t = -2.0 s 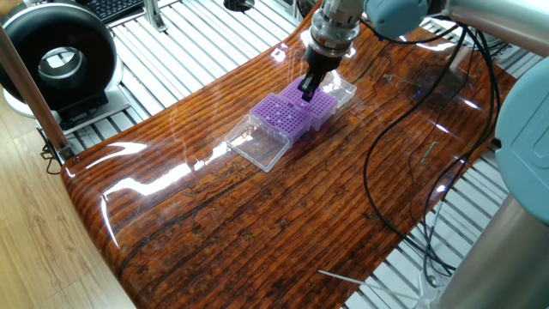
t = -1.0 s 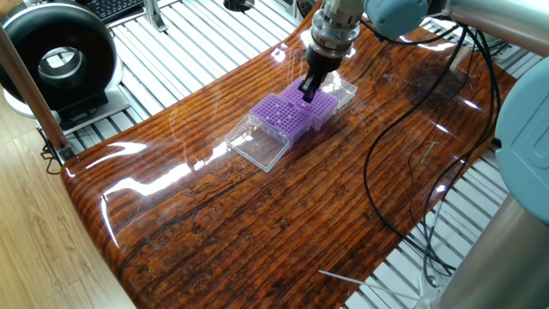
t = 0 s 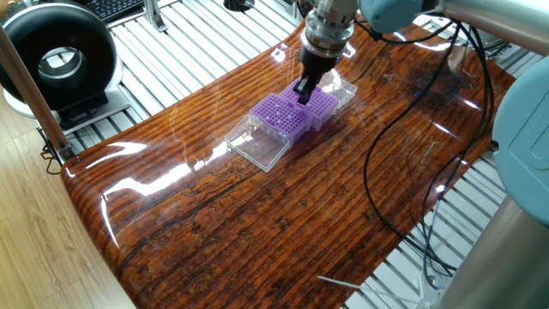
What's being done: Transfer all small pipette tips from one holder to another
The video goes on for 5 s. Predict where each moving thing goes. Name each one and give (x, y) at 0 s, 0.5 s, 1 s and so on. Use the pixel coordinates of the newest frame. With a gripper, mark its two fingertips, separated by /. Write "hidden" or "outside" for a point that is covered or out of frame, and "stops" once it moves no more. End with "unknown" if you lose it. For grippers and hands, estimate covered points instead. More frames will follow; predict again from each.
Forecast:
gripper: (291, 107)/(295, 103) (285, 111)/(290, 107) (285, 113)/(289, 109) (287, 115)/(291, 111) stops

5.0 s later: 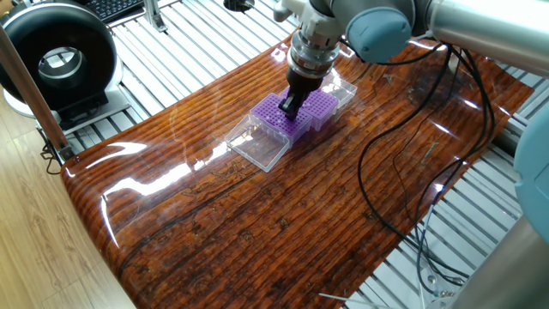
small clear pipette tip: (286, 114) (286, 114) (286, 114) (286, 112) (286, 111) (286, 107) (286, 103) (287, 97) stops
gripper: (287, 119)/(291, 115) (287, 119)/(291, 114) (287, 119)/(290, 115) (289, 116)/(289, 116) (291, 115)/(291, 114) (291, 112)/(291, 112) (291, 109)/(291, 109) (291, 105)/(292, 104) (294, 99)/(294, 99) (292, 98)/(292, 98) (288, 97)/(288, 97)

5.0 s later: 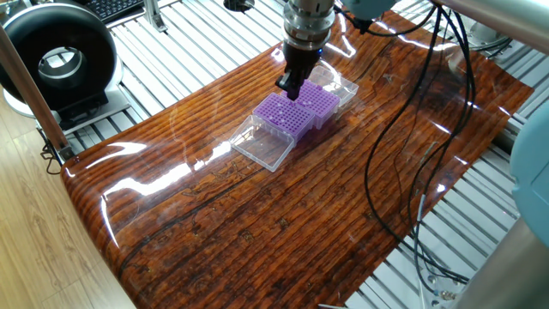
small clear pipette tip: (285, 94) (290, 88) (292, 87) (292, 87) (303, 82) (303, 82) (307, 88) stops
gripper: (288, 97)/(288, 96) (291, 95)/(292, 95) (302, 87)/(302, 87) (309, 84)/(310, 84) (311, 87)/(311, 86) stops

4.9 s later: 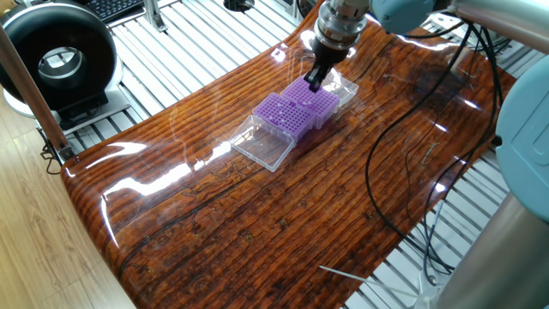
gripper: (312, 90)/(312, 90) (311, 91)/(311, 91) (311, 93)/(311, 92) (311, 96)/(312, 95) (311, 101)/(315, 97) (310, 102)/(314, 98) (306, 103)/(310, 98) (297, 105)/(302, 100) (290, 110)/(295, 106) (283, 116)/(288, 112) (278, 120)/(284, 115)

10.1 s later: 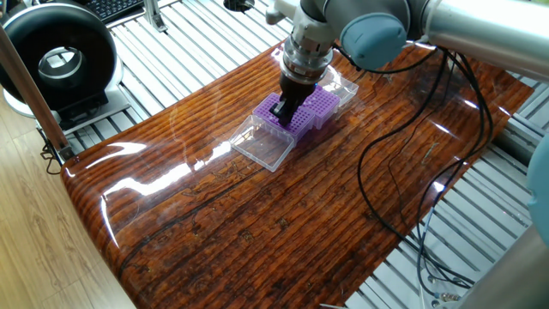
gripper: (281, 125)/(286, 120) (281, 123)/(286, 118) (281, 123)/(286, 118) (279, 123)/(285, 118) (279, 123)/(284, 119) (280, 123)/(283, 120) (283, 121)/(284, 121) (284, 120)/(285, 119) (286, 119)/(286, 118) stops

